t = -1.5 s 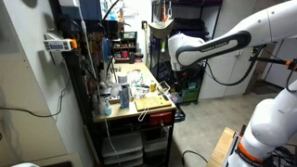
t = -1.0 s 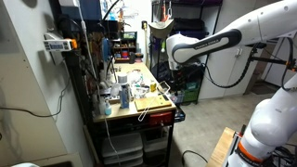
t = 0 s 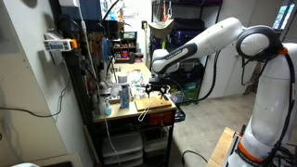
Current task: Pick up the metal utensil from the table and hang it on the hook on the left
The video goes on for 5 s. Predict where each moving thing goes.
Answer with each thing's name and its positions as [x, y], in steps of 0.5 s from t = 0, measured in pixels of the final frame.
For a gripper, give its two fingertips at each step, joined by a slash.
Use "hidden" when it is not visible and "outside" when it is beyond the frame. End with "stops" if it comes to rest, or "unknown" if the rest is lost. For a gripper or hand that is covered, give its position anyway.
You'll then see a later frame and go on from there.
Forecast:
wire-handled metal net scoop: [155, 100] [155, 100] [155, 100] [155, 100] [155, 100] [154, 98] [154, 99] [154, 99] [154, 99] [154, 99] [157, 93]
gripper: [161, 98]/[150, 98] [159, 100]/[148, 98] [155, 101]/[150, 101] [153, 101]/[151, 101] [155, 101]/[148, 100] [152, 101]/[151, 101] [154, 101]/[149, 100] [155, 101]/[149, 100] [152, 101]/[152, 100] [152, 100]/[152, 100] [157, 96]/[157, 96]

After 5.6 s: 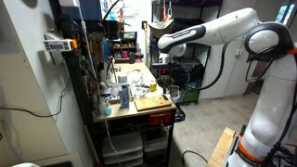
wire-handled metal net scoop: [165, 86] [164, 86] [155, 85] [148, 85] [145, 86] [141, 86] [137, 87] [134, 92] [133, 91] [130, 82] [130, 78]
gripper: [165, 94]/[165, 94] [163, 92]/[163, 92] [158, 90]/[158, 90] [149, 85]/[149, 85] [144, 85]/[144, 85] [140, 84]/[139, 84] [135, 83]/[134, 83] [131, 88]/[130, 88] [130, 87]/[130, 87] [127, 78]/[127, 78] [128, 77]/[128, 76]

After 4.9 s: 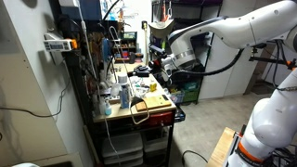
wire-handled metal net scoop: [130, 78] [131, 80] [130, 82] [127, 80] [126, 79] [126, 83] [126, 85] [127, 86] [124, 86] [114, 84] [118, 84]
gripper: [128, 76]/[128, 76] [129, 79]/[129, 78] [129, 81]/[129, 80] [126, 78]/[126, 77] [124, 75]/[124, 75] [123, 79]/[123, 79] [124, 80]/[124, 80] [125, 82]/[125, 82] [126, 84]/[126, 83] [133, 88]/[131, 85] [151, 93]/[146, 87]

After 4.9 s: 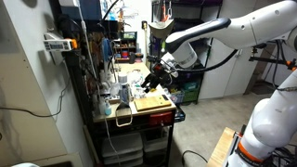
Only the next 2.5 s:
gripper: [146, 93]/[142, 88] [165, 88]/[157, 82] [175, 78]/[161, 73] [176, 69]/[160, 65] [176, 62]/[159, 59] [170, 57]/[154, 55]

